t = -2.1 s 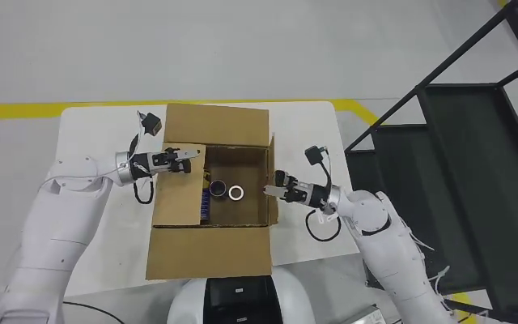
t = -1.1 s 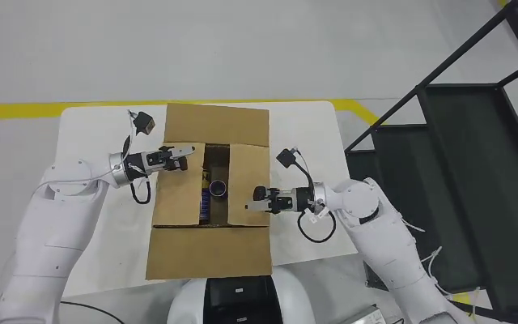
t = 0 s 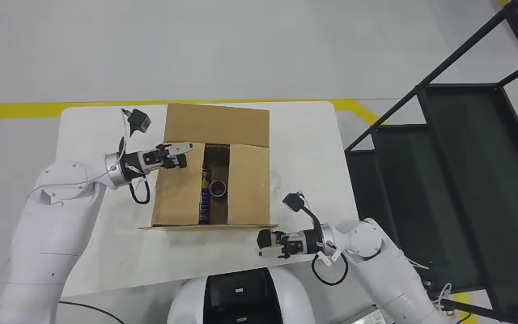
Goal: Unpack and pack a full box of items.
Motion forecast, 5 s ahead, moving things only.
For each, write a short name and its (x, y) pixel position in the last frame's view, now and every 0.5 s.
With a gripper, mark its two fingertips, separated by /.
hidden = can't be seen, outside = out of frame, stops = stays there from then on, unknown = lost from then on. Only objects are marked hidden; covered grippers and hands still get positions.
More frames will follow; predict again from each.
robot's left gripper: (189, 155)/(190, 146) (167, 133)/(151, 121) (154, 120)/(141, 107) (152, 111)/(142, 92) (155, 105)/(160, 87) (171, 107)/(179, 89) (174, 107)/(175, 87) (176, 112)/(163, 92) (186, 139)/(173, 122) (189, 163)/(182, 147) (183, 178)/(181, 163)
robot's right gripper: (262, 254)/(258, 240) (265, 231)/(254, 212) (249, 201)/(248, 196) (244, 199)/(245, 197) (244, 199)/(245, 197) (244, 199)/(245, 197) (244, 199)/(245, 197) (244, 199)/(245, 197) (244, 199)/(245, 197) (243, 199)/(245, 197) (243, 193)/(249, 196)

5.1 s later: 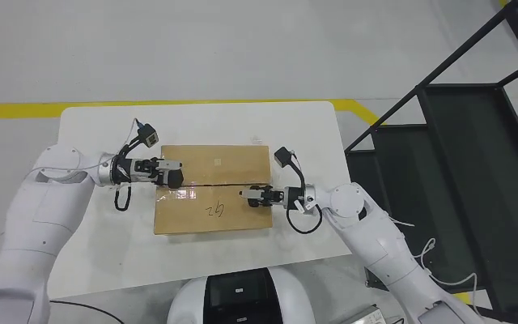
brown cardboard box: (214, 190) (214, 190) (214, 190) (212, 188) (209, 187) (207, 188) (202, 189) (193, 187) (190, 186) (187, 186) (184, 185)
clear tape strip: (271, 172) (271, 172) (271, 172) (268, 169) (264, 166) (263, 167) (261, 169) (256, 168) (254, 168) (251, 165) (247, 160)
robot's left gripper: (182, 180)/(179, 164) (170, 186)/(171, 172) (171, 185)/(171, 172) (171, 185)/(171, 172) (171, 185)/(171, 172) (171, 185)/(171, 172) (164, 179)/(165, 164) (157, 174)/(158, 158) (160, 174)/(164, 158) stops
robot's right gripper: (242, 193)/(249, 196) (244, 192)/(251, 194) (285, 198)/(285, 203) (271, 187)/(271, 197) (271, 173)/(264, 180) (280, 174)/(270, 172) (265, 195)/(260, 199) (252, 190)/(249, 193) (261, 190)/(258, 196) (249, 182)/(244, 189) (248, 171)/(242, 175)

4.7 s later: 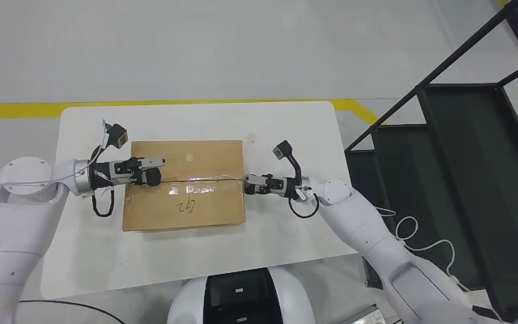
clear tape strip: (249, 164) (246, 158) (262, 148) (264, 145) (245, 156) (243, 155) (242, 154) (250, 154) (256, 159) (249, 161) (242, 163)
robot's right gripper: (249, 178)/(243, 183) (249, 168)/(241, 170) (262, 173)/(252, 165) (271, 177)/(271, 168) (264, 172)/(256, 180) (254, 164)/(243, 179) (255, 156)/(242, 169) (253, 160)/(252, 161) (252, 167)/(252, 167) (240, 174)/(240, 174) (245, 168)/(238, 171)

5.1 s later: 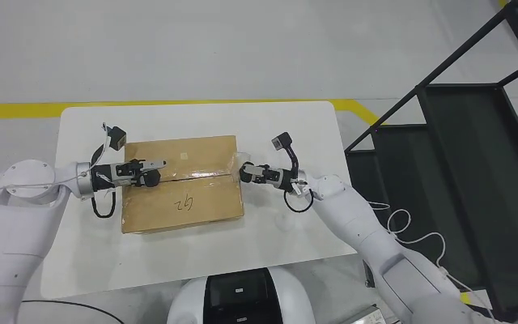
brown cardboard box: (181, 184) (181, 184) (181, 184) (181, 185) (181, 185) (179, 187) (177, 188) (176, 189) (177, 189) (187, 191) (198, 191)
clear tape strip: (240, 164) (242, 157) (244, 151) (237, 156) (225, 163) (217, 168) (209, 171) (202, 174) (201, 176) (210, 175) (223, 172)
robot's left gripper: (157, 178)/(164, 162) (157, 178)/(163, 162) (157, 177)/(163, 162) (157, 177)/(163, 162) (157, 177)/(163, 162) (154, 171)/(155, 155) (149, 165)/(142, 148) (122, 155)/(98, 136) (120, 173)/(108, 149) (129, 184)/(121, 158) (149, 174)/(143, 150)
robot's right gripper: (246, 167)/(238, 170) (251, 151)/(241, 157) (245, 151)/(243, 152) (235, 158)/(235, 158) (214, 165)/(214, 165) (207, 171)/(208, 171) (201, 176)/(201, 176) (188, 181)/(203, 178) (185, 187)/(202, 177) (189, 182)/(203, 174) (204, 181)/(214, 176)

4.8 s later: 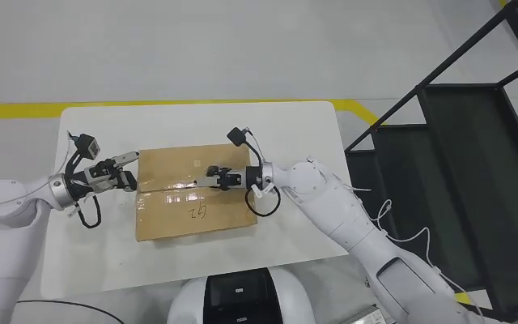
clear tape strip: (218, 175) (230, 168) (222, 174) (213, 179) (207, 181) (206, 181) stops
robot's left gripper: (141, 178)/(136, 153) (139, 168)/(124, 142) (130, 169)/(108, 144) (127, 168)/(104, 144) (127, 168)/(103, 144) (127, 168)/(103, 144) (129, 169)/(106, 144) (132, 168)/(110, 144) (131, 169)/(110, 145) (129, 169)/(108, 145) (124, 168)/(99, 143)
robot's right gripper: (197, 182)/(208, 176) (211, 175)/(223, 172) (196, 176)/(211, 173) (177, 188)/(195, 181) (161, 186)/(182, 177) (146, 190)/(168, 175) (195, 175)/(207, 171) (222, 169)/(234, 175) (202, 184)/(220, 186) (179, 186)/(202, 188) (158, 189)/(183, 190)

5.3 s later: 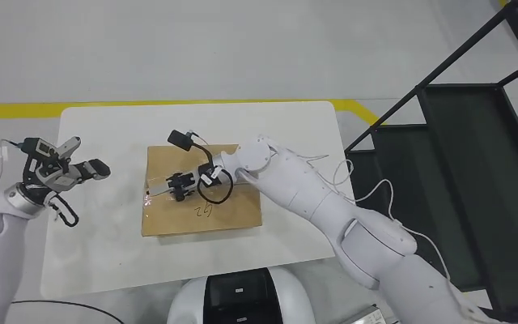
robot's left gripper: (110, 162)/(75, 138) (96, 161)/(52, 137) (103, 159)/(63, 134) (102, 171)/(74, 145) (106, 207)/(77, 187) (127, 208)/(105, 192) (137, 207)/(130, 193) (145, 204)/(144, 198) (145, 204)/(145, 204) (149, 187)/(149, 187) (144, 187)/(144, 185)
robot's right gripper: (148, 192)/(174, 192) (136, 194)/(162, 193) (148, 189)/(165, 189) (174, 198)/(179, 193) (238, 190)/(225, 181) (251, 191)/(235, 181) stops

